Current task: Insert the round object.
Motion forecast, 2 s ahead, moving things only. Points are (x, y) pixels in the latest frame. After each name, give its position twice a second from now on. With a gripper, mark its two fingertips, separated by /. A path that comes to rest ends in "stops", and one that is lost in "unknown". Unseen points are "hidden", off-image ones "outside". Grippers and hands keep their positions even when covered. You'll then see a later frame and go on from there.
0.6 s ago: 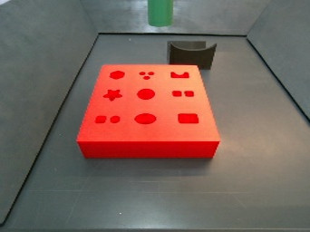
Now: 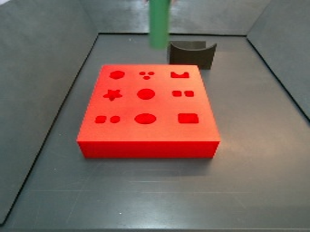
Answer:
green cylinder: (159, 17) (138, 46) (144, 57) (144, 69) (144, 76)
robot gripper: (148, 12)/(171, 13) (125, 39)/(150, 41) (131, 52)/(156, 53) (131, 64)/(155, 66) (131, 71)/(154, 73)

